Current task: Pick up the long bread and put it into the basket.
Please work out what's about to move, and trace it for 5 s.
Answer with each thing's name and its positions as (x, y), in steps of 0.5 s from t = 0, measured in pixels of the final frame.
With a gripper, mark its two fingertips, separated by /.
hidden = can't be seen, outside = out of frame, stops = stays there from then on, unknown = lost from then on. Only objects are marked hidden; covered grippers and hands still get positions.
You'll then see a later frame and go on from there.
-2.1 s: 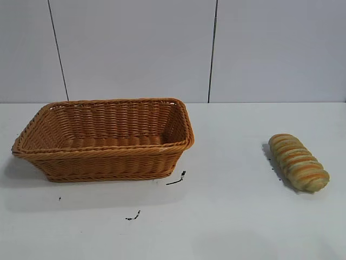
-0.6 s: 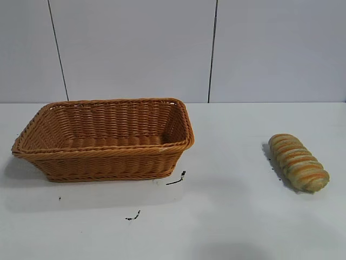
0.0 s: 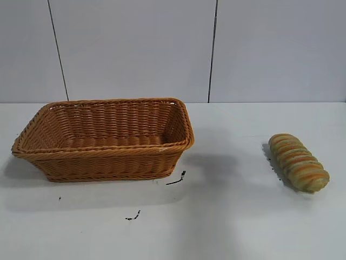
long ridged bread loaf: (298, 162) (298, 162) (298, 162) (298, 162) (298, 162) (298, 162) (303, 157) (314, 84) (283, 56) (224, 76) (165, 96)
black robot gripper: outside (299, 117)/(345, 115) (291, 130)/(339, 129) (283, 144)/(333, 142) (275, 157)/(327, 155) (274, 170)/(322, 167) (294, 163)/(312, 157) (305, 92)/(325, 84) (275, 62)/(295, 53) (220, 84)/(235, 76) (165, 107)/(176, 100)

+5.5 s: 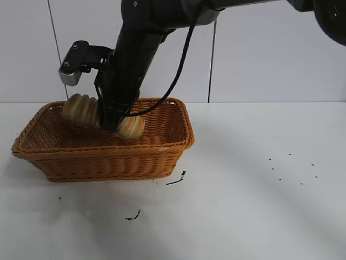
long ridged bread loaf: (103, 116) (97, 135) (92, 148) stops
black robot gripper: (108, 130)/(114, 124) (102, 134)/(110, 128) (95, 106)/(95, 99) (127, 76)/(135, 70) (185, 61)/(217, 57) (243, 54)/(288, 53) (274, 49)/(323, 51) (295, 47)/(340, 50) outside outside outside

